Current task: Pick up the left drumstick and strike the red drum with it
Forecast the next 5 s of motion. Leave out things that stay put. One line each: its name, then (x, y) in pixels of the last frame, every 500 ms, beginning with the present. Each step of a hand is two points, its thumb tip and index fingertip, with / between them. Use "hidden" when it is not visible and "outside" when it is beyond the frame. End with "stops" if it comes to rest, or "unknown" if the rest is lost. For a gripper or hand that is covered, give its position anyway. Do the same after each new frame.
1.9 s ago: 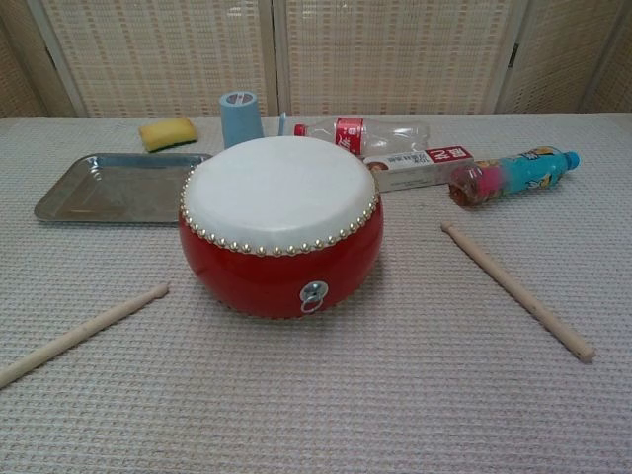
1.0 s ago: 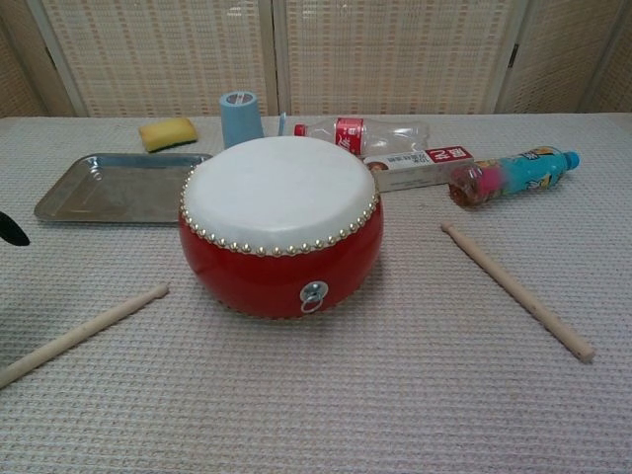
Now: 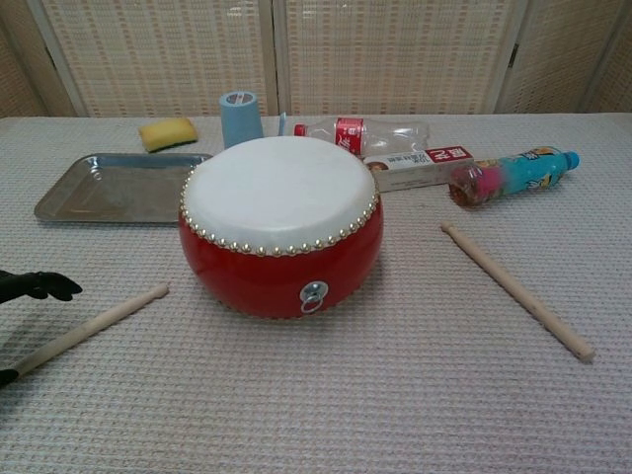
wooden drumstick: (78, 335) (73, 331) (69, 323) (69, 323) (69, 323) (71, 325) (78, 323) (75, 304) (42, 233) (37, 191) (53, 190)
left robot hand: (18, 374)/(81, 290) (10, 376)/(75, 296) (41, 342)/(85, 286) (64, 333)/(96, 292) (60, 337)/(92, 295) (64, 342)/(87, 307) (63, 328)/(85, 314) (59, 307)/(83, 300) (36, 245)/(67, 232) (38, 204)/(75, 188) (51, 197)/(68, 177)

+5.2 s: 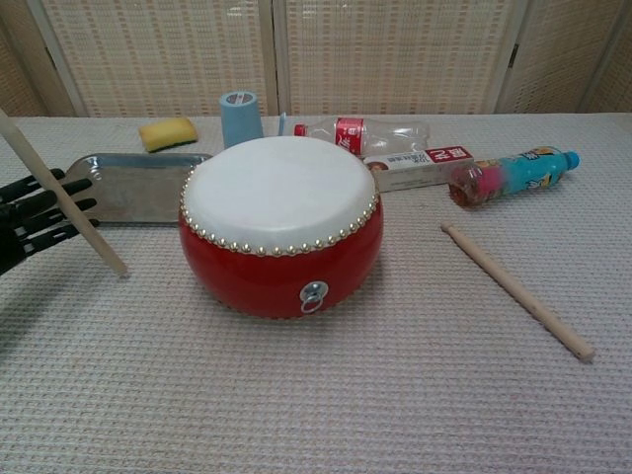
wooden drumstick: (58, 192) (54, 214) (49, 225) (57, 213) (66, 209) (76, 219) (58, 219) (38, 245) (34, 219) (5, 190) hidden
left robot hand: (55, 196)/(64, 174) (50, 200)/(64, 175) (54, 209)/(72, 180) (72, 208)/(90, 181) (99, 238)/(118, 215) (110, 257)/(126, 240) (109, 257)/(106, 240) (106, 258)/(98, 244) (90, 246)/(84, 235) (53, 209)/(49, 196) (35, 160)/(38, 145)

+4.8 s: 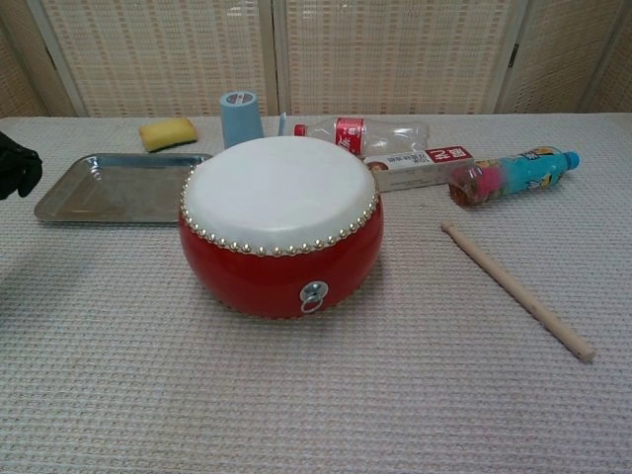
wooden drumstick: hidden (79, 127) (136, 159) (152, 153) (164, 152) (163, 166) (165, 166) (167, 121) (170, 168) (182, 133) (184, 146)
left robot hand: (20, 168)/(25, 156) (65, 145)/(63, 124) (107, 170)/(115, 146) (122, 170)/(128, 147) (133, 170)/(138, 148) (127, 176)/(136, 155) (129, 175)/(139, 155) (135, 142)/(140, 121) (135, 178)/(145, 156) (149, 154)/(155, 132) (144, 159)/(153, 137)

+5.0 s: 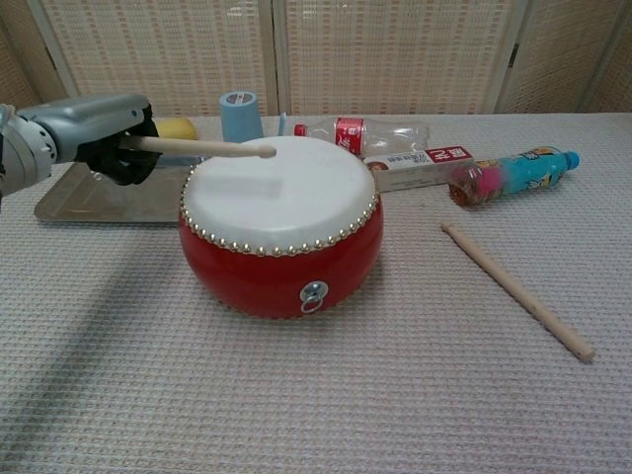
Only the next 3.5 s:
wooden drumstick: (184, 146) (186, 132) (179, 142) (146, 91) (136, 104) (147, 144) (150, 167) (157, 163)
left robot hand: (144, 159)/(153, 137) (151, 152)/(155, 130) (140, 152)/(149, 130) (116, 108)/(119, 88) (107, 118)/(110, 99) (116, 154)/(122, 137) (118, 169)/(143, 128) (106, 149)/(125, 97)

